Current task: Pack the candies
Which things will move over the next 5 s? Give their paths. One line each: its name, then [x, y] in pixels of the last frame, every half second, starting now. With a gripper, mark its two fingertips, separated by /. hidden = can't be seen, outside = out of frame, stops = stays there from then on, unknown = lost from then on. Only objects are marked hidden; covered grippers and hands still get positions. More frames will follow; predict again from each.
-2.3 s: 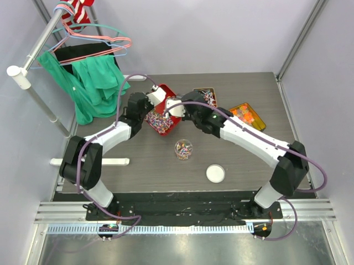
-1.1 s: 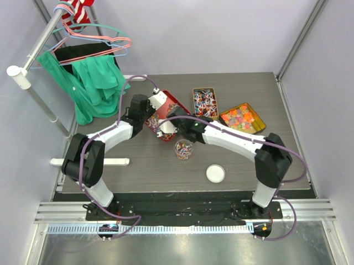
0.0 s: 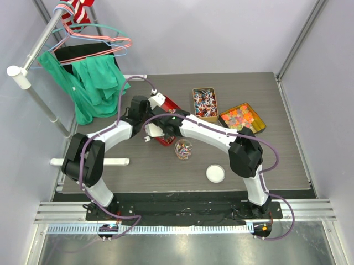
red candy tray: [168, 120] [168, 121] [167, 122] [166, 124] [165, 128] [163, 131] [162, 131] [164, 127] [166, 123] stops
robot's left gripper: [147, 112]/[147, 113] [148, 113]/[148, 114] [148, 114]/[149, 114] [148, 116]/[148, 116] [146, 120]/[146, 120] [147, 124]/[147, 124] [146, 124]/[146, 124] [149, 119]/[149, 119] stops
robot's right gripper: [181, 125]/[181, 123] [185, 117]/[184, 116] [184, 118]/[184, 117] [180, 125]/[180, 124] [177, 132]/[177, 131] [178, 136]/[178, 134] [177, 138]/[177, 136] [181, 129]/[181, 127] [178, 121]/[178, 120] [176, 122]/[175, 121] [172, 124]/[171, 122]

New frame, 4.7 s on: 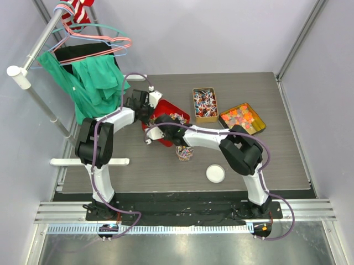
metal scoop: hidden hidden hidden hidden hidden hidden hidden hidden [164, 123] [166, 121] [170, 116]

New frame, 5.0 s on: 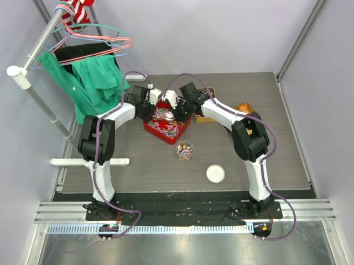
red candy tray: [168, 121] [164, 119] [162, 116] stops
metal scoop: [170, 116] [175, 114] [181, 116] [191, 125] [203, 142] [199, 148] [195, 145] [192, 145] hidden hidden hidden
robot's left gripper: [151, 118]/[151, 118] [147, 117]/[148, 117] [145, 117]/[145, 117] [143, 115]/[147, 116] [138, 113]/[153, 118] [133, 107]/[149, 113] [129, 113]/[145, 118] [127, 114]/[144, 119] stops
robot's right gripper: [176, 120]/[177, 119] [182, 119]/[183, 118] [188, 118]/[189, 116] [200, 130]/[201, 129] [213, 145]/[214, 143] [214, 148]/[214, 147] [212, 143]/[212, 141] [212, 141]/[212, 139] [210, 140]/[210, 138] [212, 137]/[211, 135] [212, 134]/[211, 132]

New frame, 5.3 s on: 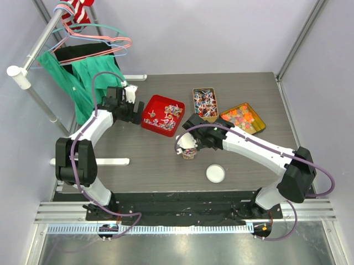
robot's left gripper: [125, 115]/[141, 120] [125, 116]/[141, 120] [125, 116]/[142, 121] [126, 117]/[142, 121] [134, 120]/[148, 126] [143, 124]/[155, 131] stops
robot's right gripper: [212, 134]/[212, 132] [207, 135]/[207, 134] [209, 141]/[208, 139] [211, 119]/[211, 118] [214, 137]/[214, 136] [212, 138]/[213, 136] [214, 139]/[218, 131] [220, 148]/[223, 141] [221, 164]/[224, 157] [219, 166]/[221, 160] [219, 165]/[219, 165]

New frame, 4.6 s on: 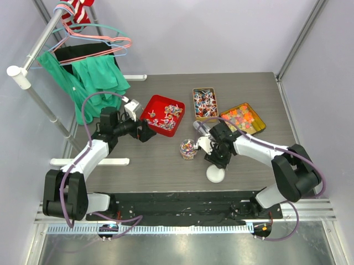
round white lid: [215, 173] [216, 172] [208, 153] [199, 147] [191, 141] [185, 140] [183, 141] [181, 140] [179, 138] [182, 131] [185, 124]
robot's left gripper: [144, 123]/[156, 132] [146, 124]/[158, 133] [155, 120]/[165, 137] [161, 120]/[165, 140] [171, 128]/[171, 144] [181, 133]/[179, 145] [181, 138]/[180, 142] [180, 140]/[180, 142] [177, 136]/[177, 139] [173, 123]/[174, 126] [181, 122]/[182, 123]
robot's right gripper: [219, 168]/[221, 162] [219, 164]/[219, 164] [210, 144]/[211, 144] [198, 126]/[198, 126] [191, 129]/[191, 129] [186, 134]/[186, 134] [184, 136]/[184, 136] [185, 135]/[185, 134] [191, 124]/[193, 118] [202, 122]/[208, 110] [199, 135]/[207, 116]

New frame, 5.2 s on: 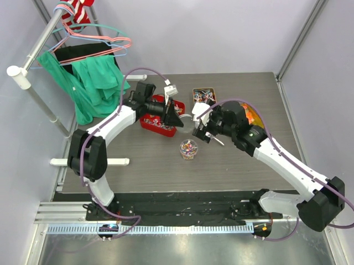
round white lid: [185, 123] [186, 120] [187, 118] hidden hidden hidden hidden hidden hidden hidden [197, 121]
robot's left gripper: [183, 124]/[184, 125] [187, 118]/[187, 118] [188, 118]/[188, 118] [188, 118]/[188, 118] [188, 118]/[188, 118] [189, 118]/[188, 117] [188, 117]/[188, 116] [181, 111]/[181, 111] [162, 101]/[170, 105] [162, 135]/[174, 147] [170, 141]/[181, 155]
robot's right gripper: [196, 131]/[205, 111] [190, 131]/[198, 111] [188, 130]/[196, 110] [186, 127]/[193, 108] [185, 127]/[192, 108] [185, 126]/[192, 107] [185, 125]/[192, 107] [182, 122]/[190, 103] [191, 122]/[200, 105] [198, 123]/[208, 108] [196, 127]/[206, 112]

